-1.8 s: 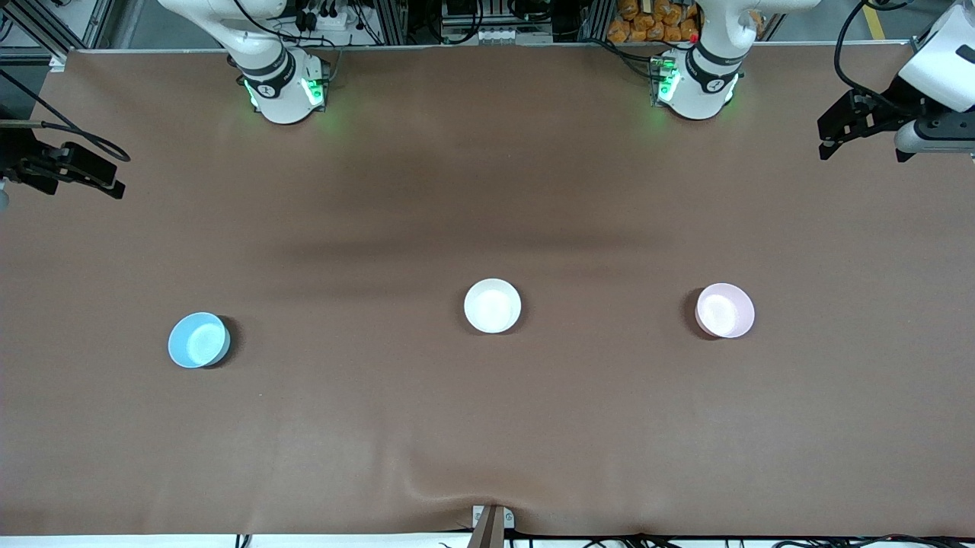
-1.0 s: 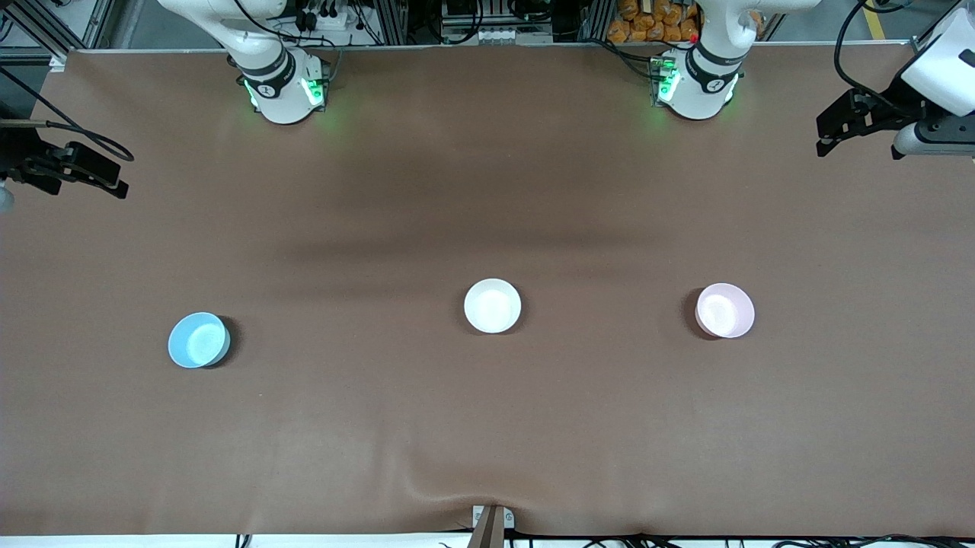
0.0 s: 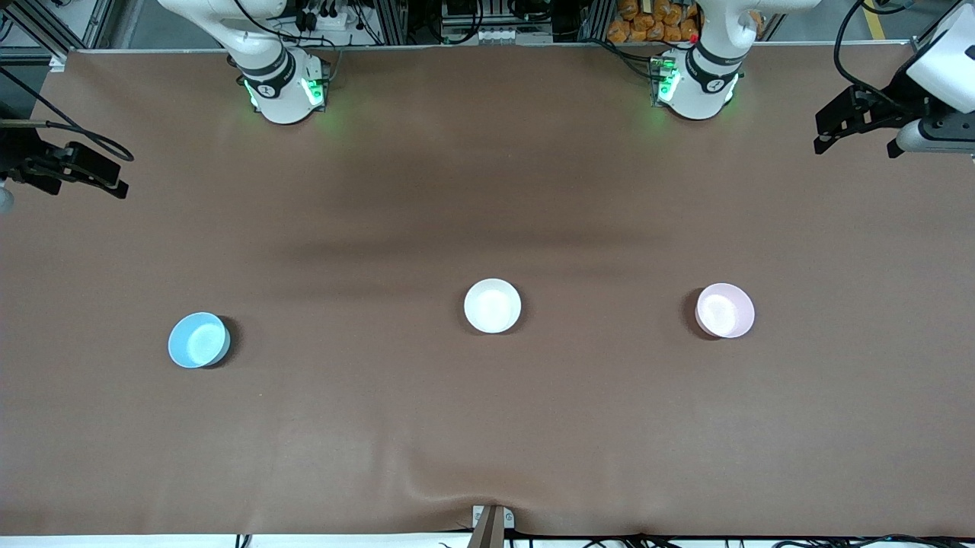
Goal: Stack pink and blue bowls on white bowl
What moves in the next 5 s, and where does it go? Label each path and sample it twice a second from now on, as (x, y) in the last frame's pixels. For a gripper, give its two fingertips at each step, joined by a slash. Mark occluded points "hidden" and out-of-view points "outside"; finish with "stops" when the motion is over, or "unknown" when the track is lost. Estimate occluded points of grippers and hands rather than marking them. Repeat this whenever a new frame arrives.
robot's left gripper: (819, 149)/(886, 152) (819, 149)/(886, 152) (819, 151)/(886, 154) (818, 154)/(884, 157) (816, 153)/(883, 155) (811, 159)/(876, 162) (797, 191)/(857, 192) (779, 254)/(830, 252) (749, 290)/(793, 289) (739, 302)/(776, 303) (739, 306)/(758, 306)
robot's right gripper: (61, 189)/(123, 192) (61, 189)/(123, 192) (61, 189)/(123, 192) (61, 189)/(123, 192) (61, 189)/(123, 192) (61, 189)/(123, 192) (61, 189)/(123, 192) (61, 189)/(123, 192) (60, 188)/(122, 192) (61, 191)/(122, 196) (87, 209)/(143, 213)

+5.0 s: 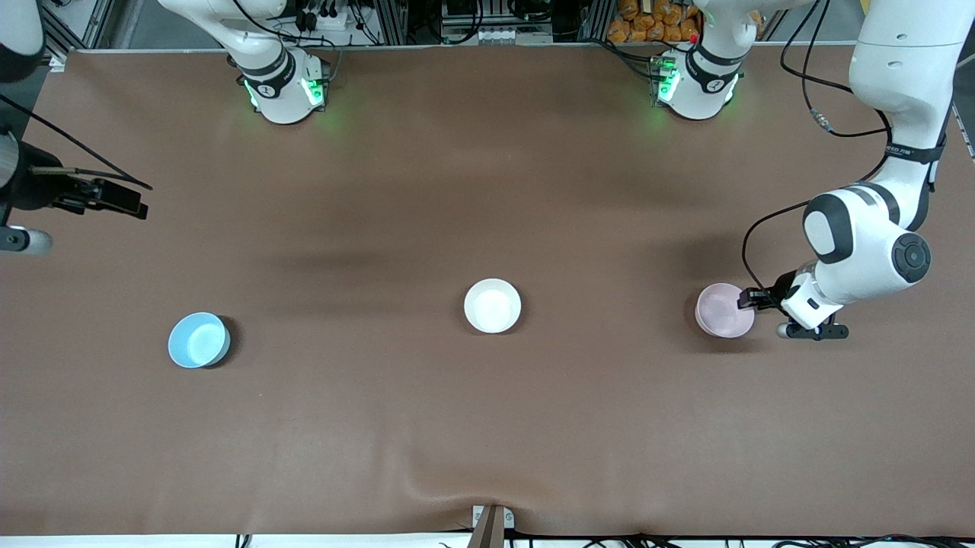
pink bowl: (725, 311) (724, 308) (655, 304) (584, 300) (516, 297) (506, 300) (495, 303) stops
blue bowl: (198, 339) (198, 339) (198, 339) (198, 339) (198, 339) (197, 337) (197, 335) (198, 332) (230, 327) (315, 318) (393, 309)
robot's left gripper: (739, 305)/(759, 306) (746, 309)/(747, 310) (721, 303)/(721, 303) (631, 299)/(632, 299) (537, 291)/(538, 291) (513, 299)/(514, 299) (511, 297)/(512, 297) (504, 299)/(520, 295) (567, 276)/(613, 267) (691, 244)/(746, 237) (745, 230)/(803, 227)
robot's right gripper: (86, 208)/(143, 213) (83, 242)/(131, 250) (108, 280)/(152, 287) (145, 325)/(185, 329) (129, 341)/(170, 341) (146, 335)/(184, 336) (164, 333)/(184, 333) (171, 332)/(172, 332) (191, 326)/(192, 326) (298, 314)/(299, 314) (384, 296)/(385, 296)

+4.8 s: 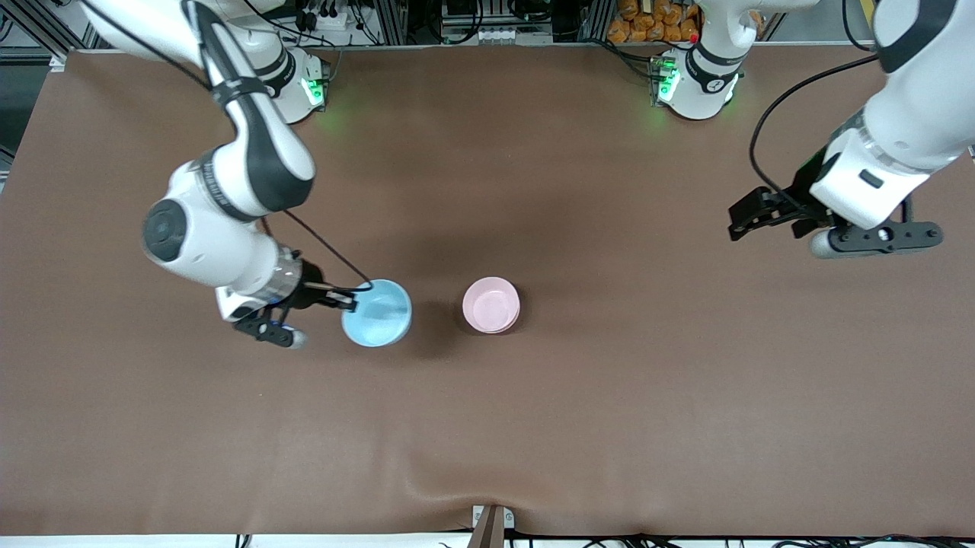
blue bowl: (376, 312) (413, 306) (450, 300) (485, 294) (487, 299) stops
robot's left gripper: (732, 235)/(789, 232) (753, 221)/(814, 217) (799, 193)/(862, 189) (845, 190)/(908, 185) (837, 187)/(901, 183) (812, 183)/(877, 183) stops
robot's right gripper: (351, 306)/(352, 306) (424, 285)/(425, 285) (464, 275)/(465, 276) (463, 282)/(464, 283) (471, 283)/(472, 284) (464, 286)/(480, 295) (387, 312)/(423, 327) (262, 307)/(300, 315) (190, 259)/(239, 262) (116, 225)/(171, 224) (81, 200)/(140, 199)

